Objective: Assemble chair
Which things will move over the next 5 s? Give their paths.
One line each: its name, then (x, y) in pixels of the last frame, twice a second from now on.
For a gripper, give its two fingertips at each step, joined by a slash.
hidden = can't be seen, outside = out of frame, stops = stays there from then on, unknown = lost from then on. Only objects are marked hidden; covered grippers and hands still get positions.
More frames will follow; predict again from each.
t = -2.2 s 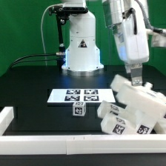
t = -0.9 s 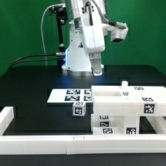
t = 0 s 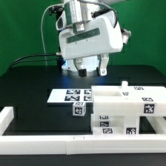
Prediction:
white tagged cube nut: (79, 109) (79, 109) (79, 109) (79, 109) (79, 109) (79, 109) (79, 109) (77, 109) (79, 92) (83, 74) (94, 67)
gripper: (84, 77)/(100, 76) (77, 78)/(102, 76) (73, 79)/(99, 77) (67, 93)/(92, 94) (62, 98)/(86, 99) (65, 105)/(89, 106) (64, 107)/(88, 110) (71, 108)/(81, 109) (69, 85)/(80, 85) (75, 75)/(86, 75) (91, 58)/(104, 59)

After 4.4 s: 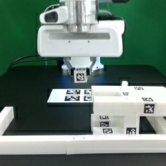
white tagged cube nut: (81, 75) (92, 68) (103, 61) (119, 64) (128, 72) (134, 78) (133, 84) (132, 87) (132, 88) (130, 88) (130, 89)
gripper: (75, 73)/(86, 73) (85, 65)/(97, 65) (99, 56)/(112, 57) (113, 64)/(127, 65) (120, 71)/(136, 72) (126, 77)/(141, 78) (124, 83)/(138, 84) (126, 86)/(140, 87) (123, 87)/(138, 89) (123, 87)/(137, 89) (123, 87)/(136, 90)

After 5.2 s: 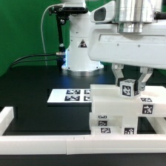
white tagged cube nut: (130, 89) (133, 89) (132, 88) (130, 88) (130, 88) (129, 88) (135, 88) (136, 88) (126, 89) (122, 90) (123, 90)
white chair assembly: (129, 109) (130, 109) (129, 109) (128, 109) (128, 109) (128, 109) (132, 109) (133, 109) (126, 109) (122, 109) (122, 109)
gripper: (124, 87)/(136, 90) (129, 87)/(137, 90) (123, 83)/(146, 88) (120, 82)/(152, 86) (113, 86)/(146, 88) (122, 86)/(137, 88) (129, 86)/(139, 89) (137, 85)/(141, 88) (123, 87)/(121, 90) (124, 87)/(120, 90) (122, 83)/(128, 90)

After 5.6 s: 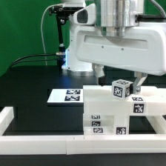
white tagged cube nut: (122, 89) (120, 89) (118, 90) (117, 91) (140, 93) (158, 95) (158, 95) (140, 91) (127, 89) (124, 89) (124, 89)
white chair assembly: (122, 109) (121, 109) (120, 109) (118, 109) (128, 109) (135, 108) (135, 108) (129, 109) (124, 109) stops
gripper: (106, 85)/(132, 92) (105, 88)/(125, 93) (110, 89)/(119, 93) (111, 90)/(111, 94) (112, 88)/(125, 96) (108, 87)/(131, 94) (105, 79)/(138, 82) (92, 88)/(124, 91) (63, 96)/(95, 99) (64, 82)/(96, 84) (109, 62)/(144, 63)

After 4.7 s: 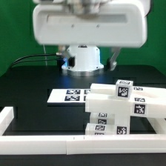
white tagged cube nut: (124, 89) (124, 89) (124, 89) (124, 89) (124, 89) (125, 89) (127, 89) (119, 89) (113, 90) stops
white chair assembly: (123, 109) (123, 109) (123, 109) (123, 109) (123, 109) (123, 109) (124, 109) (119, 109) (114, 109) stops
gripper: (75, 66)/(108, 67) (111, 62)/(146, 64) (109, 77)/(143, 80) (109, 91)/(143, 95) (116, 92)/(132, 94) (112, 96)/(118, 97) (117, 99)/(117, 99) (101, 100)/(108, 103) (92, 90)/(113, 94) (97, 77)/(126, 79) (93, 82)/(128, 81)

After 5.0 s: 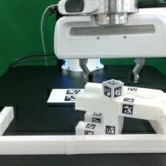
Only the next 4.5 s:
gripper: (93, 82)/(128, 81) (96, 85)/(128, 81) (96, 95)/(126, 92) (105, 93)/(118, 93) (109, 93)/(120, 95) (110, 92)/(116, 96) (114, 94)/(111, 97) (114, 91)/(115, 99) (109, 91)/(126, 98) (98, 92)/(128, 96)

